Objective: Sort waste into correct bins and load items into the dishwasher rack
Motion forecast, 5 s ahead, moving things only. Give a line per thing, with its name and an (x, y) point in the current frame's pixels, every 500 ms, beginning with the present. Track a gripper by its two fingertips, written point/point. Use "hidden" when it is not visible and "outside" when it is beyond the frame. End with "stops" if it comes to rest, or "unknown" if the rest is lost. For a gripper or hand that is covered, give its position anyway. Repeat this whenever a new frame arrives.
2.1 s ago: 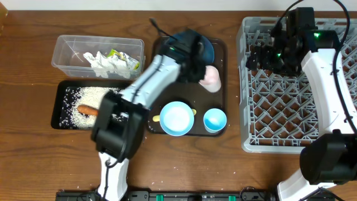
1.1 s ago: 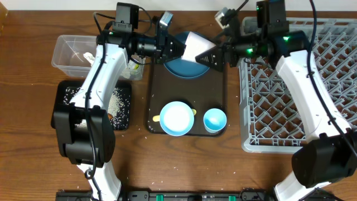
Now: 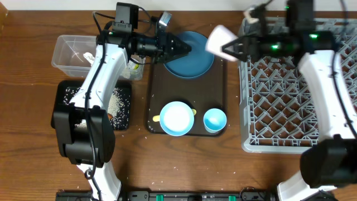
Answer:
pink cup: (222, 43) (270, 82) (285, 98) (271, 105) (265, 112) (261, 114) stops
light blue cup: (215, 121) (215, 121) (215, 121) (215, 121) (215, 121) (215, 121) (215, 121) (215, 121) (213, 118) (204, 88) (195, 57)
robot's left gripper: (192, 49)/(194, 47) (165, 66)/(172, 63) (153, 70)/(160, 68) (152, 70)/(160, 68) (152, 72)/(159, 70) (151, 73)/(160, 71) (189, 95)/(199, 98) (214, 108)/(225, 115) (217, 114)/(217, 114) (197, 86)/(198, 86) (188, 56)/(188, 56)
robot's right gripper: (227, 49)/(235, 46) (266, 84)/(282, 88) (278, 97)/(295, 101) (263, 103)/(280, 105) (258, 111)/(275, 113) (254, 103)/(281, 106) (260, 81)/(289, 85) (260, 82)/(289, 86) (260, 83)/(289, 86) (239, 65)/(260, 66) (200, 55)/(210, 46)

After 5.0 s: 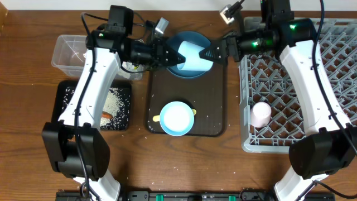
light blue cup: (195, 57) (189, 47) (189, 47) (223, 60) (257, 73) (292, 85) (308, 106) (300, 113) (296, 119) (296, 119) hidden
robot's left gripper: (188, 56)/(188, 56) (180, 50)/(180, 49) (181, 50)/(181, 50) (183, 52)/(182, 50) (178, 53)/(182, 50) (162, 57)/(170, 54) (160, 58)/(169, 55) (159, 59)/(168, 56) (158, 60)/(167, 57) (151, 68)/(161, 65) (122, 68)/(134, 63)
robot's right gripper: (200, 55)/(210, 46) (201, 58)/(201, 42) (194, 58)/(192, 43) (193, 56)/(192, 45) (236, 44)/(240, 41) (290, 83)/(306, 88) (304, 103)/(322, 109) (295, 107)/(310, 113) (287, 97)/(315, 109) (254, 57)/(279, 60) (192, 84)/(210, 81)

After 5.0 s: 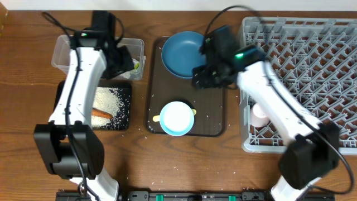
light blue bowl: (177, 118) (177, 118) (174, 112) (187, 84) hidden (295, 24) (292, 38) (281, 41) (270, 53) stops
robot's left gripper: (122, 68)/(134, 63) (109, 73)/(125, 64) (106, 74)/(127, 63) stops
robot's right gripper: (192, 84)/(210, 81) (180, 105)/(190, 102) (189, 108)/(189, 108) (210, 72)/(210, 72) (302, 15)/(302, 15) (305, 20)/(305, 20) (299, 31)/(299, 31) (274, 34)/(280, 30) (251, 37)/(271, 23) (204, 39)/(225, 31) (203, 63)/(215, 64)

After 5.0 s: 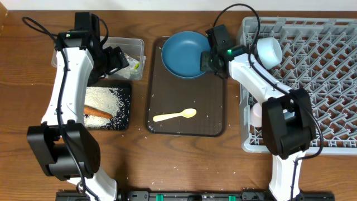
dark blue plate: (188, 55) (187, 58) (185, 65) (214, 57) (273, 53) (331, 50) (352, 48) (351, 46) hidden hidden hidden
robot's right gripper: (203, 63)/(215, 64) (208, 67)/(211, 68) (209, 67)/(209, 67) (253, 27)/(253, 27) outside outside outside outside outside (326, 35)/(343, 24) (325, 26)/outside

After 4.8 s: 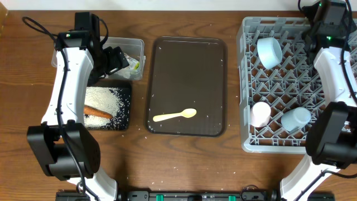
yellow spoon: (175, 115) (175, 115) (175, 115) (175, 115) (176, 116) (176, 117) (177, 119) (185, 111) (211, 65) (237, 63) (256, 62)
robot's right gripper: (322, 33)/(352, 18) (308, 15)/(347, 1) (228, 47)/(243, 38) (178, 99)/(190, 92) (174, 114)/(179, 99) (180, 123)/(182, 112) (181, 120)/(182, 120) (189, 111)/(189, 111) (218, 66)/(218, 66) (261, 56)/(261, 56) (256, 62)/(258, 62)

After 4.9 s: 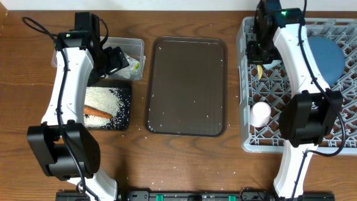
yellow spoon: (258, 60) (249, 69) stops
robot's right gripper: (258, 62)/(258, 62) (250, 62)/(262, 61) (255, 44)/(288, 41) (275, 56)/(316, 52) (304, 44)/(351, 45) (286, 82)/(325, 82) (266, 109)/(299, 106) (263, 113)/(294, 110) stops

